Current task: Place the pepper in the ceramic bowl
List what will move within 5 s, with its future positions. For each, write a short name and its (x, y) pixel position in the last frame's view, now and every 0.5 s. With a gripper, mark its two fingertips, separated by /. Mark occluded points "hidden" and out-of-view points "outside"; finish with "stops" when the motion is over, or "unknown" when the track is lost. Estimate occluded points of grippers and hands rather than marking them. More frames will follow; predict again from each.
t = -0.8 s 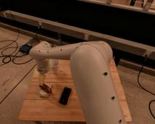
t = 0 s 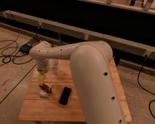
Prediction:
dark red pepper: (46, 88) (46, 88) (46, 88) (46, 88) (46, 88) (46, 88) (46, 88) (46, 89) (49, 86) (59, 84) (74, 85)
robot's right gripper: (42, 86)/(49, 73) (42, 86)/(49, 73) (42, 86)/(49, 73) (42, 86)/(49, 73) (42, 86)/(49, 73) (41, 89)/(48, 76) (39, 95)/(47, 82) (43, 94)/(48, 87) (46, 88)/(47, 87) (57, 85)/(57, 84) (74, 85)/(74, 84)

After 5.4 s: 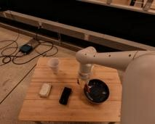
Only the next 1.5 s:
dark red pepper: (85, 87) (92, 91) (95, 92) (99, 91)
robot's right gripper: (84, 87)/(84, 86) (88, 94)/(95, 88) (88, 95)/(98, 87) (88, 94)/(98, 87)

